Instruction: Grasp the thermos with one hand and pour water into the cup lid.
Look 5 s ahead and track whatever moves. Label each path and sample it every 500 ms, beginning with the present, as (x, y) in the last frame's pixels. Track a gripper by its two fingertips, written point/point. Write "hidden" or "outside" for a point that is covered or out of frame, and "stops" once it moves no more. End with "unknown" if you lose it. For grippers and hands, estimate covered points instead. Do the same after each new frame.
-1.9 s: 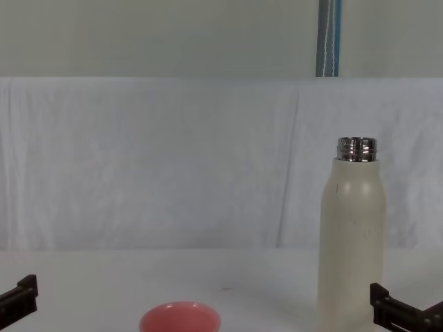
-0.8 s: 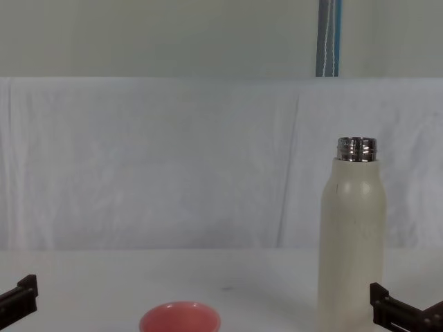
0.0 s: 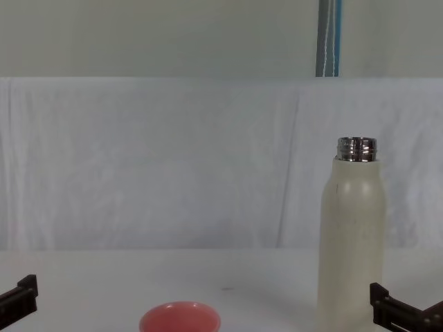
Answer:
right gripper: (374, 293)/(442, 279) (374, 293)/(442, 279) (374, 293)/(442, 279) (377, 290)/(442, 280) (374, 272)/(440, 267) (361, 272)/(423, 264) (347, 272)/(406, 261) (339, 273)/(397, 263) (331, 274)/(388, 265) (326, 273)/(382, 264) (322, 272)/(378, 264)

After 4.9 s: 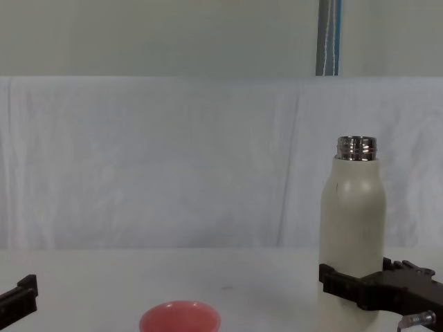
cream thermos bottle: (352, 246) (353, 245) (353, 245) (354, 245) (356, 237) (359, 219) (357, 203) (330, 198) (302, 209) (294, 224) (287, 238)
right gripper: (323, 273)/(378, 264) (321, 272)/(376, 264) (321, 271)/(374, 264) (321, 271)/(374, 265) (323, 264)/(376, 257) (329, 250)/(382, 236) (331, 241)/(383, 214) (312, 240)/(359, 197) (294, 257)/(335, 197) (297, 268)/(330, 204) (300, 279)/(326, 210)

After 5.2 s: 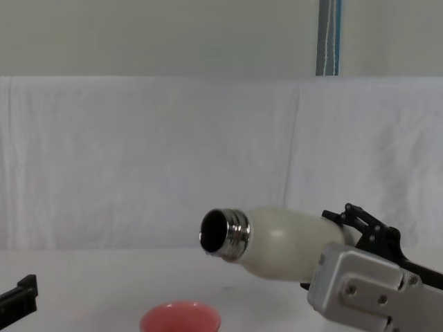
cream thermos bottle: (285, 246) (282, 251) (280, 254) (276, 250) (267, 253) (264, 251) stops
right gripper: (302, 285)/(324, 214) (304, 286)/(320, 215) (305, 286)/(316, 215) (305, 280)/(313, 209) (298, 279)/(303, 208) (296, 277)/(300, 205) stops

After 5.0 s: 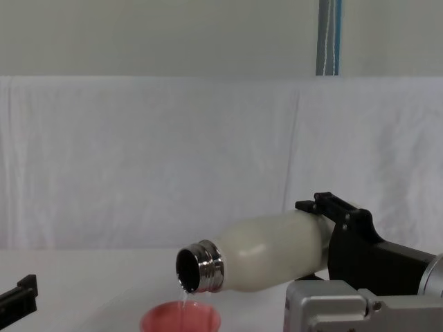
cream thermos bottle: (262, 252) (262, 251) (262, 250) (263, 252) (263, 251) (265, 250) (265, 249) (264, 250) (264, 249) (264, 249) (271, 236)
right gripper: (296, 279)/(297, 205) (296, 278)/(297, 205) (296, 277)/(296, 204) (296, 279)/(297, 205) (297, 279)/(297, 205) (298, 277)/(298, 204) (298, 277)/(299, 203) (298, 277)/(298, 203) (297, 276)/(297, 203) (295, 277)/(299, 205) (292, 271)/(306, 201)

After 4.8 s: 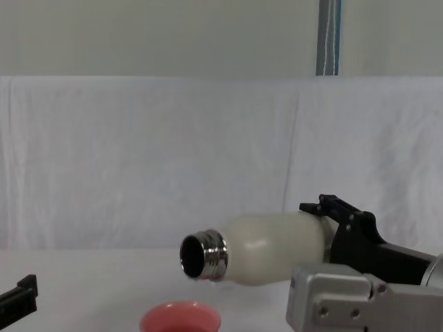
cream thermos bottle: (267, 248) (278, 217) (293, 203) (307, 186) (329, 171) (350, 170) (360, 180) (364, 194) (369, 207) (366, 219) (358, 228)
right gripper: (293, 278)/(301, 207) (291, 261)/(314, 192) (295, 248)/(325, 183) (299, 233)/(340, 177) (308, 217)/(360, 180) (321, 209)/(377, 190) (329, 215)/(385, 203) (333, 226)/(389, 216) (337, 237)/(393, 229) (334, 247)/(390, 239) (327, 256)/(382, 247)

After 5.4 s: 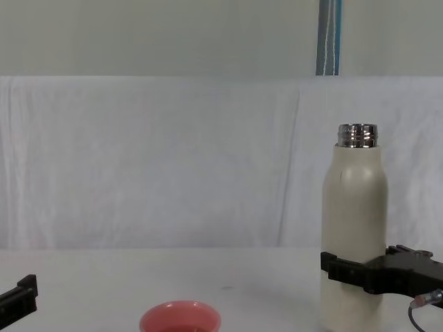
cream thermos bottle: (354, 234) (350, 240) (350, 241) (350, 242) (353, 243) (352, 244) (349, 245) stops
right gripper: (324, 261)/(377, 251) (320, 267)/(373, 257) (320, 268)/(373, 258) (320, 268)/(374, 258) (320, 268)/(376, 257) (321, 268)/(376, 257) (326, 274)/(380, 260) (338, 285)/(390, 269) (331, 273)/(388, 256) (320, 267)/(381, 247) (312, 268)/(373, 246)

